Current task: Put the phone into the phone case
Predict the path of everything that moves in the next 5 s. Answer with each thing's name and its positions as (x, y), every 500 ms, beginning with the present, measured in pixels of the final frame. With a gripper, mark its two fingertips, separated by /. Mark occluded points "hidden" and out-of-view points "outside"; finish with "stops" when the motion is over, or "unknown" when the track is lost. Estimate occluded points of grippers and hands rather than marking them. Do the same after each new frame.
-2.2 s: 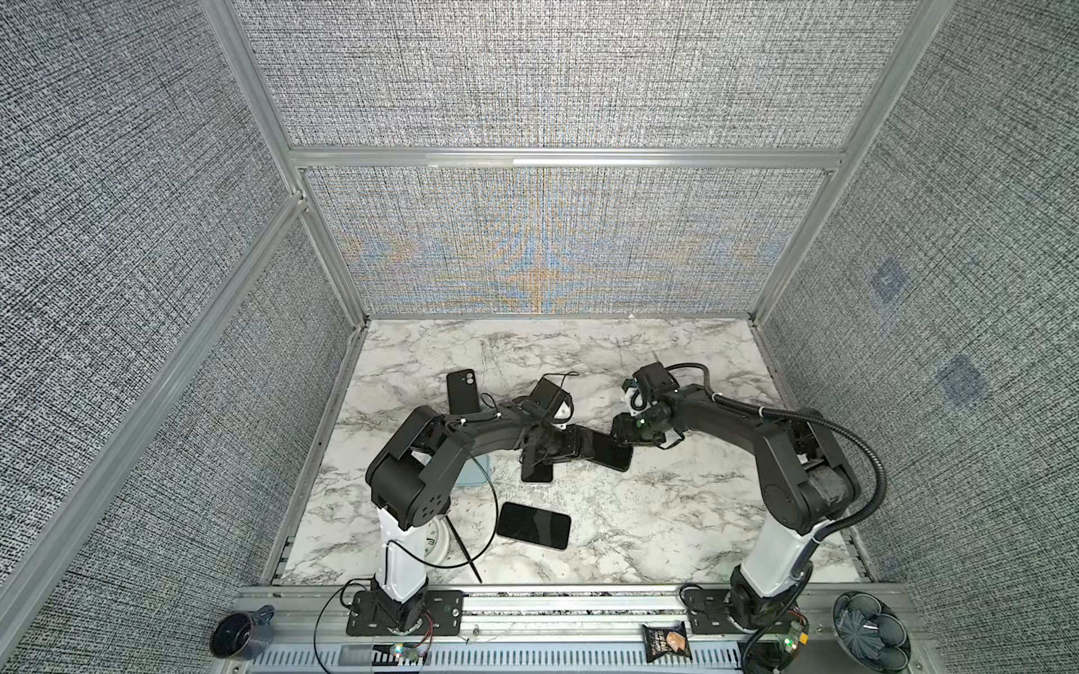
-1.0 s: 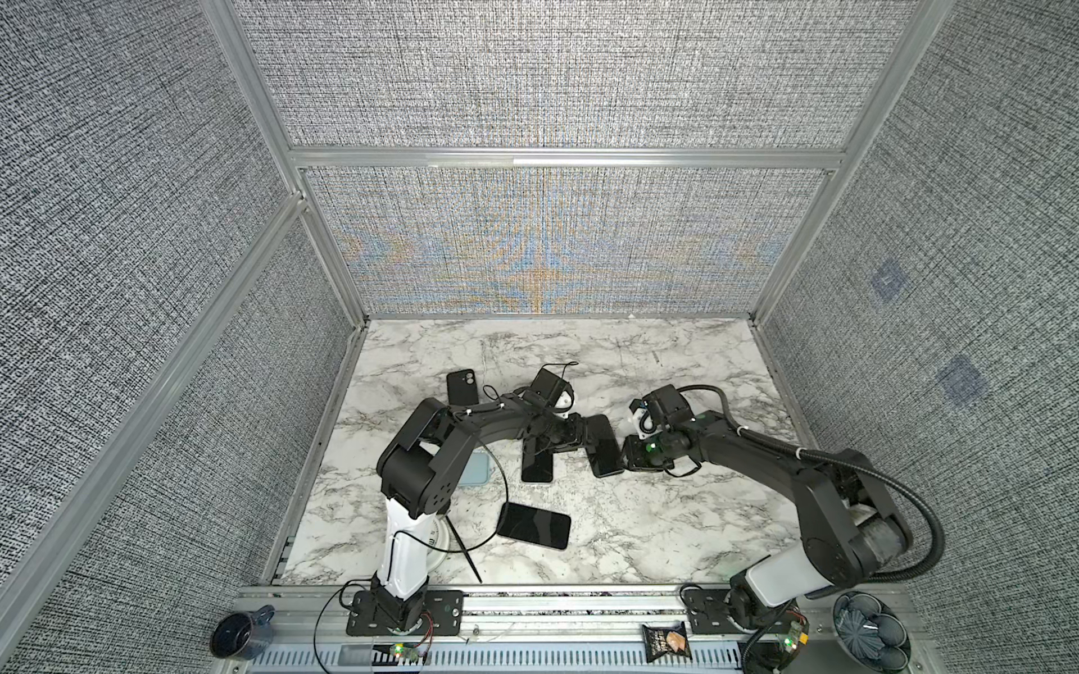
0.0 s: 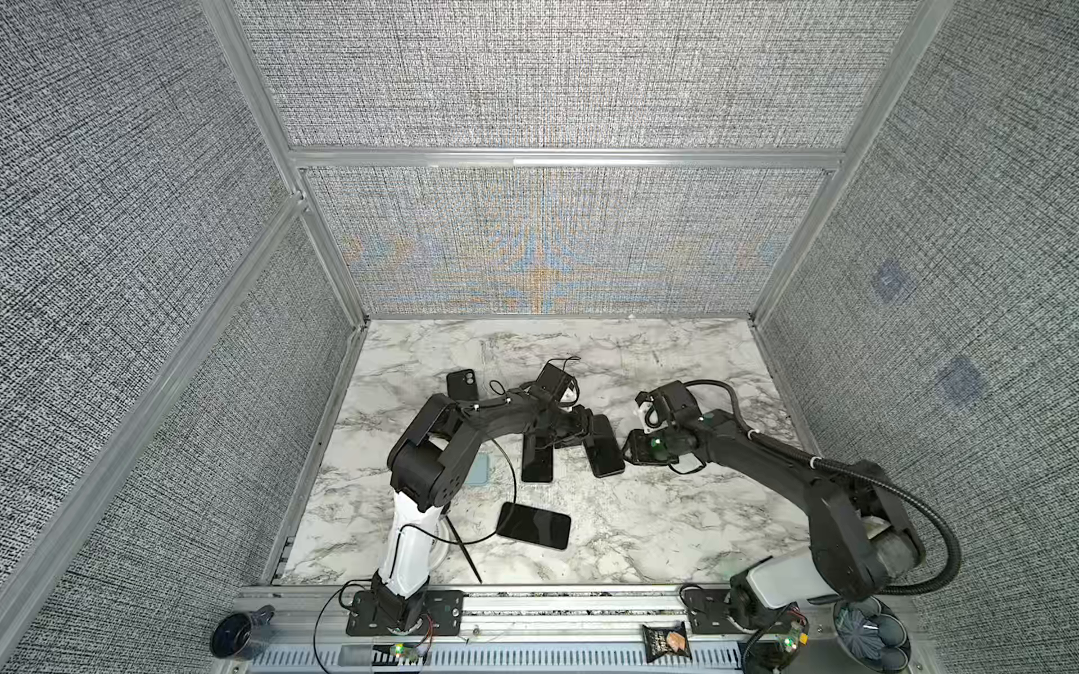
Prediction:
robot's left gripper: (582, 441)/(602, 434) (585, 438)/(605, 431) (582, 456)/(603, 448) (588, 464)/(604, 457) (587, 466)/(604, 458) (591, 465)/(606, 458) (591, 465)/(606, 457) (591, 465)/(606, 457) (582, 453)/(600, 446) (553, 446)/(583, 440) (530, 443)/(565, 437)
robot's right gripper: (621, 455)/(633, 456) (626, 458)/(639, 460) (621, 459)/(632, 463) (620, 464)/(627, 466) (621, 465)/(627, 467) (620, 466)/(625, 467) (620, 467)/(623, 468) (622, 469)/(623, 470) (624, 456)/(636, 458) (612, 449)/(639, 453) (598, 445)/(629, 447)

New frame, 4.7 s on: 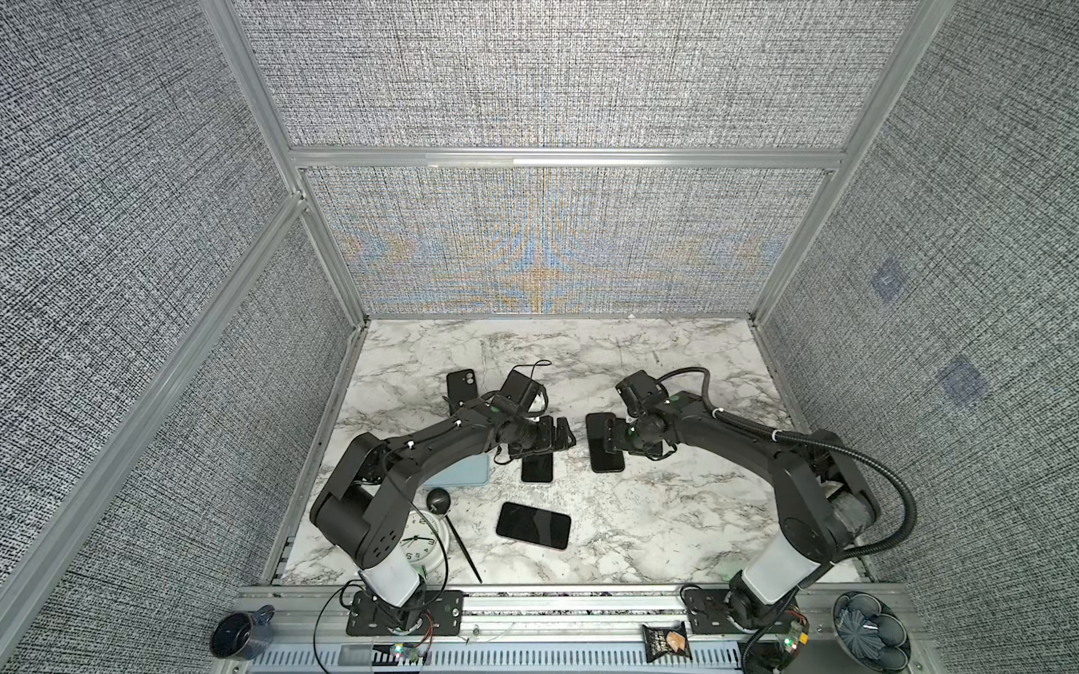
black phone in a case: (605, 443) (605, 443) (605, 443) (605, 443) (607, 441) (612, 432) (629, 393) (638, 374) stops
robot's left gripper: (539, 448)/(574, 442) (524, 445)/(560, 438) (524, 436)/(559, 429) (527, 438)/(561, 430) (527, 437)/(561, 430) (527, 436)/(562, 429) (530, 422)/(564, 414) (532, 410)/(565, 400) (530, 412)/(563, 402) (526, 415)/(558, 405) (521, 417)/(553, 407)
robot's right gripper: (605, 445)/(635, 448) (596, 446)/(627, 447) (590, 441)/(622, 441) (590, 444)/(624, 443) (588, 444)/(620, 442) (598, 438)/(627, 437) (617, 388)/(646, 387) (629, 368)/(656, 368) stops

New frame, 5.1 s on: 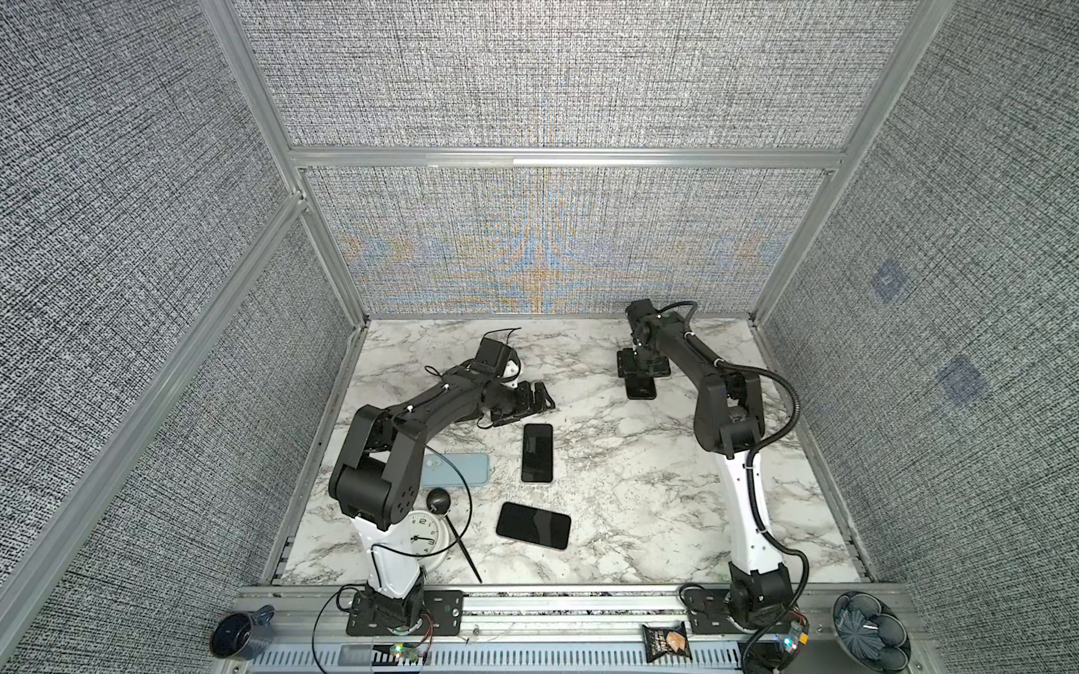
robot's left gripper: (521, 417)/(553, 406) (519, 418)/(551, 408) (501, 441)/(535, 431) (478, 467)/(516, 455) (463, 471)/(501, 456) stops
robot's right gripper: (626, 374)/(655, 373) (626, 372)/(658, 372) (603, 412)/(636, 411) (565, 448)/(598, 444) (538, 465)/(572, 461) (524, 465)/(557, 461) (522, 466)/(556, 462) (521, 465)/(555, 460) (525, 465)/(556, 459) (533, 465)/(561, 458) (542, 471)/(568, 458)

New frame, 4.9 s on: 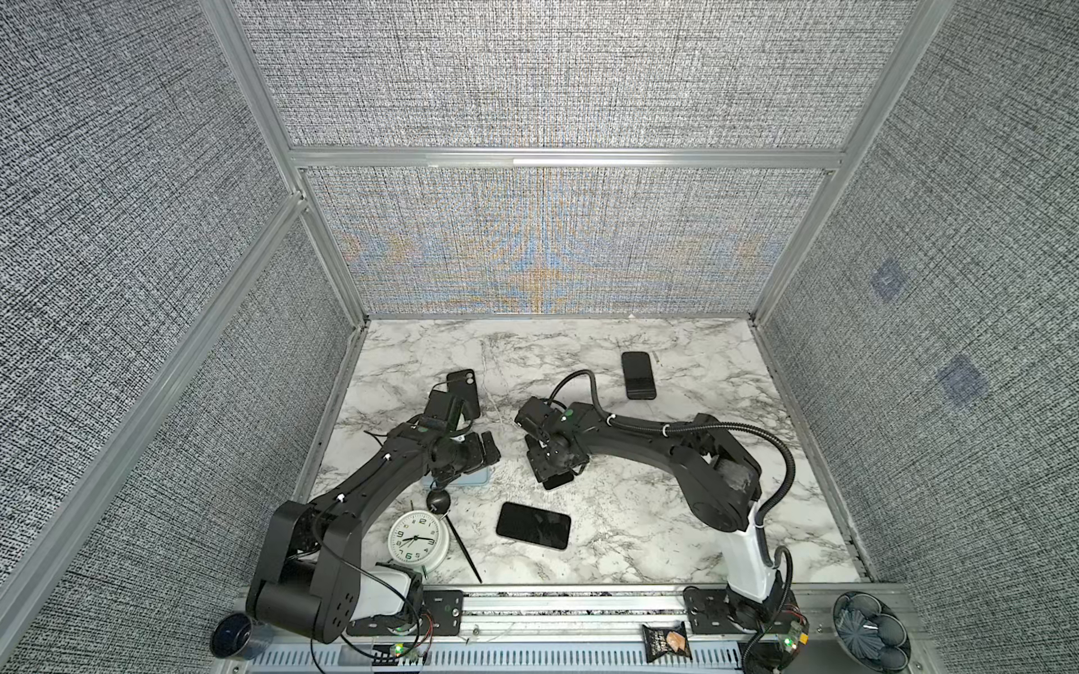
robot's left gripper: (461, 472)/(498, 456) (464, 470)/(500, 453) (465, 468)/(500, 451) (465, 469)/(501, 452) (466, 465)/(501, 448) (473, 461)/(507, 443) (499, 454)/(524, 435) (523, 454)/(542, 437) (535, 447)/(544, 439) stops

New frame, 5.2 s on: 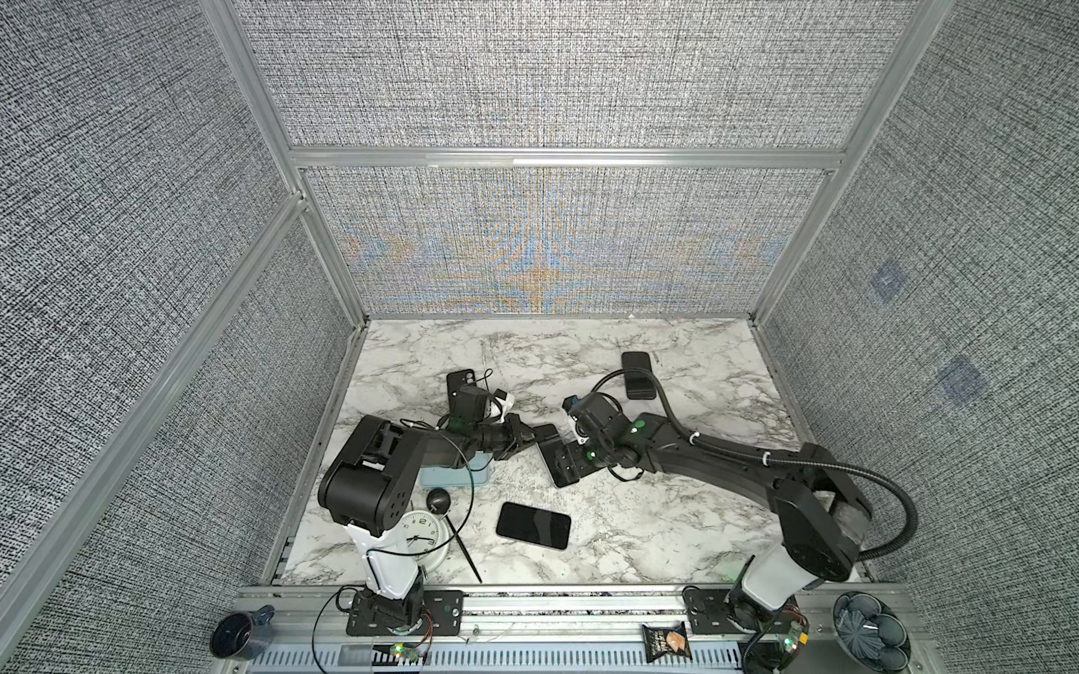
black smartphone: (556, 455) (563, 423) (569, 400) (573, 395) (572, 393) (568, 404) (564, 415) (559, 422) (554, 424) (556, 432) (577, 436)
black phone case: (464, 394) (464, 394) (464, 394) (464, 394) (464, 394) (464, 394) (464, 394) (464, 394) (464, 394) (469, 399) (502, 407)
robot's left gripper: (541, 438)/(542, 437) (546, 404)/(547, 402) (548, 389)/(549, 387) (552, 384)/(552, 382) (551, 385)/(551, 384) (529, 389)/(537, 376) (464, 401)/(485, 388) (448, 410)/(461, 404) (449, 416)/(453, 415) (458, 421)/(459, 421) (494, 428)/(495, 427)
robot's right gripper: (558, 465)/(587, 452) (587, 439)/(611, 449) (590, 414)/(600, 433) (589, 403)/(592, 416) (590, 402)/(591, 405) (592, 405)/(592, 407) (577, 413)/(578, 415) (576, 419)/(578, 421) (571, 421)/(573, 422) (573, 427)/(575, 429) (594, 432)/(596, 433)

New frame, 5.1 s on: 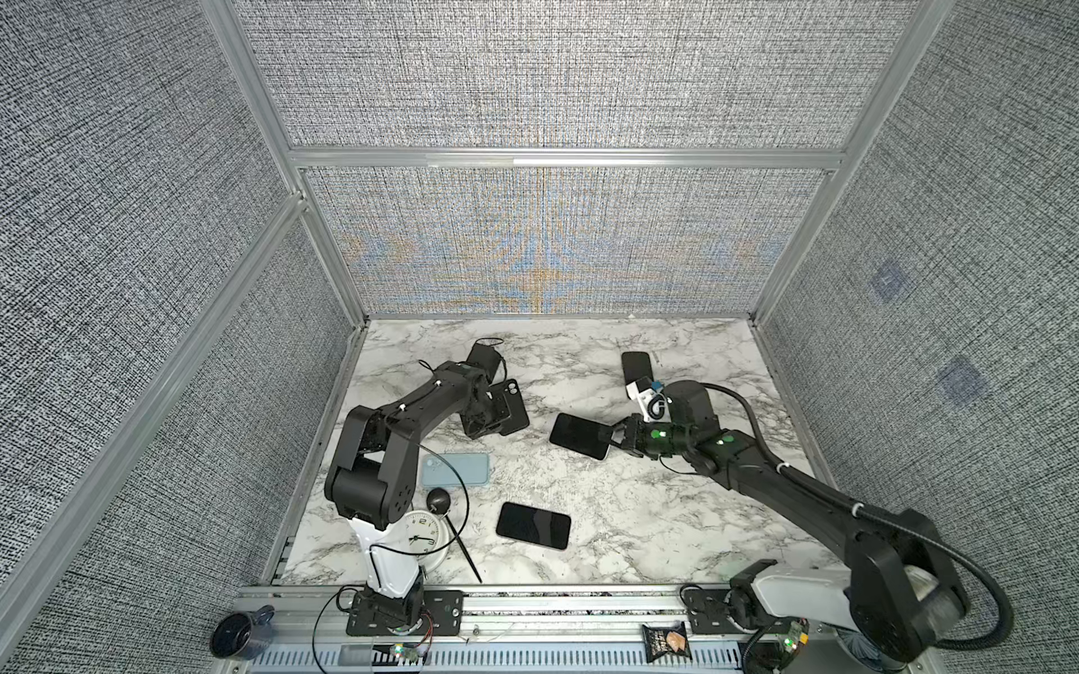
black smartphone: (580, 436) (602, 445) (602, 447) (612, 436) (614, 436) (602, 430) (589, 426) (587, 425) stops
black phone case: (507, 408) (541, 440) (553, 450) (561, 448) stops
robot's left gripper: (499, 430)/(499, 430) (532, 462)/(533, 462) (546, 478)/(556, 473) (568, 474)/(578, 469) (574, 455)/(583, 450) (554, 430)/(564, 421) (563, 425)/(566, 418) (564, 417)/(565, 416) (564, 414)/(564, 414) (562, 412)/(562, 411) (553, 412)/(559, 409)
robot's right gripper: (599, 434)/(601, 435) (619, 444)/(621, 445) (618, 445)/(620, 446) (628, 436)/(630, 437) (633, 437)/(635, 438) (619, 427)/(620, 427) stops

